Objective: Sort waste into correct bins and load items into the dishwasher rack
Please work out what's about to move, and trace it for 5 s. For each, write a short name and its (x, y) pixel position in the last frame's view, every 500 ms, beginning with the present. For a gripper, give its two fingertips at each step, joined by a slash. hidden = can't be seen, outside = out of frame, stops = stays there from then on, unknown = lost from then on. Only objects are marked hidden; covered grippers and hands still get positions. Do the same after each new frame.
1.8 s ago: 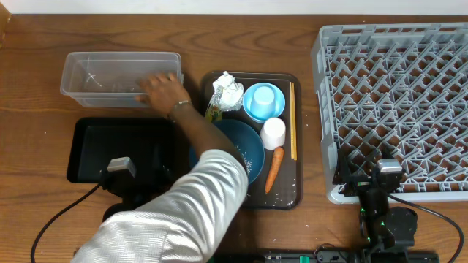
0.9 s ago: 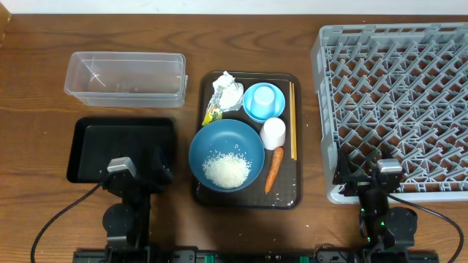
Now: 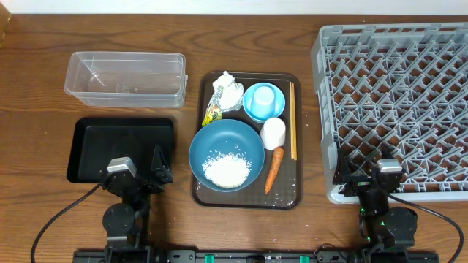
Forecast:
robot's left gripper: (122, 154)/(157, 146) (123, 154)/(157, 146) (122, 154)/(157, 146) (122, 154)/(157, 146) (123, 154)/(157, 146) (123, 154)/(157, 146) (123, 154)/(157, 146) (122, 154)/(157, 146) (158, 154)/(175, 147) (165, 155)/(179, 149) (154, 163)/(179, 151)

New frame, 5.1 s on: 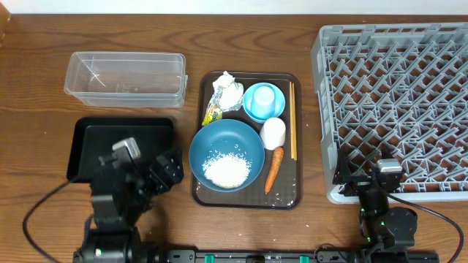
robot's left gripper: (153, 160)/(179, 147) (170, 154)/(194, 145) (137, 165)/(166, 147) (131, 165)/(161, 147) (161, 157)/(188, 146) (177, 167)/(209, 155) (198, 163)/(233, 157) (216, 158)/(254, 159) (236, 164)/(265, 171) (237, 164)/(262, 171) (240, 167)/(265, 174)

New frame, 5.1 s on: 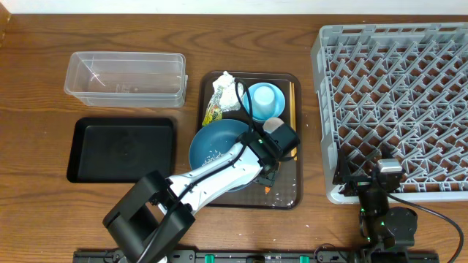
large dark blue bowl: (227, 156) (227, 155) (227, 152) (226, 149) (225, 148) (223, 151) (220, 153) (206, 149) (180, 135) (154, 122) (146, 118)
white rice: (227, 170) (226, 169) (225, 166) (224, 162) (224, 161) (221, 164) (219, 168) (206, 163) (181, 150) (157, 138) (147, 134)
robot's left gripper: (239, 168)/(264, 175) (239, 175)/(256, 179) (243, 173)/(258, 176) (246, 173)/(255, 175) (250, 171)/(254, 172) (251, 172)/(252, 172) (251, 170)/(252, 170) (253, 164)/(254, 164) (231, 140)/(232, 140) (185, 107)/(186, 107) (170, 97)/(171, 96)

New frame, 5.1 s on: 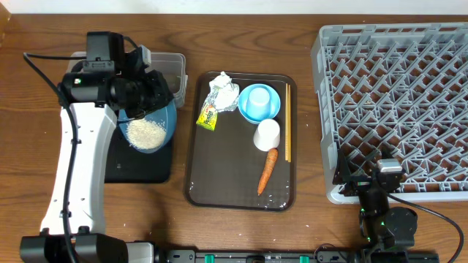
large dark blue bowl: (145, 117) (140, 114) (147, 115) (145, 115) (134, 118) (127, 121) (122, 118) (119, 121) (129, 124) (162, 142) (189, 155)
white rice: (146, 134) (137, 133) (143, 134) (142, 137) (134, 148) (132, 154) stops
robot's left gripper: (171, 96)/(171, 96) (156, 94)/(156, 93) (160, 96)/(160, 95) (151, 96)/(151, 95) (133, 98)/(134, 98) (120, 101)/(120, 100) (112, 98)/(111, 98) (116, 102)/(116, 101) (117, 106)/(117, 105) (186, 133)/(187, 133) (240, 146)/(241, 145)

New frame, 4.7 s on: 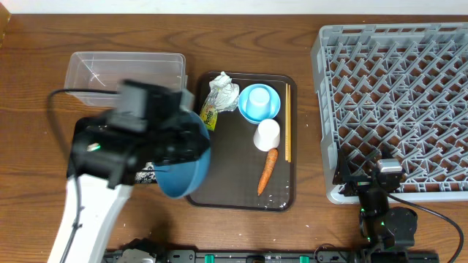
large dark blue bowl: (180, 154) (195, 156) (210, 158) (222, 160) (222, 160) (222, 160) (222, 157) stops
orange carrot: (268, 171) (268, 171) (268, 171) (268, 171) (268, 171) (268, 171) (269, 172) (270, 172) (272, 175) (238, 139) (129, 133)
robot's left gripper: (207, 144)/(208, 144) (252, 151)/(253, 151) (250, 155)/(253, 155) (251, 156)/(256, 156) (270, 168)/(279, 170) (267, 165)/(276, 168) (261, 169)/(276, 175) (265, 170)/(276, 175) (271, 174)/(277, 177) (232, 128)/(240, 128) (125, 132)/(130, 127)

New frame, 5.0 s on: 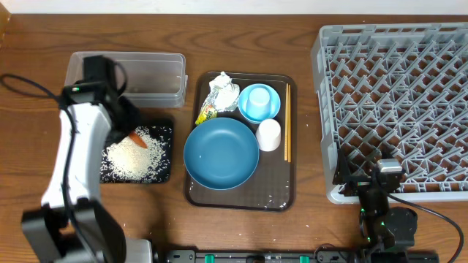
large dark blue bowl: (222, 153) (222, 153) (222, 153) (222, 153) (222, 153) (222, 153) (222, 153) (226, 160) (228, 163) stops
orange carrot: (129, 133) (127, 142) (129, 147) stops
robot's left gripper: (125, 132)/(130, 127) (120, 145)/(126, 137) (117, 150)/(127, 138) (137, 118)/(161, 100) (205, 127)/(206, 127) (235, 158)/(236, 158) (237, 180)/(238, 180) (247, 188)/(247, 188) (217, 161)/(249, 161) (179, 124)/(215, 112) (181, 103)/(218, 99)

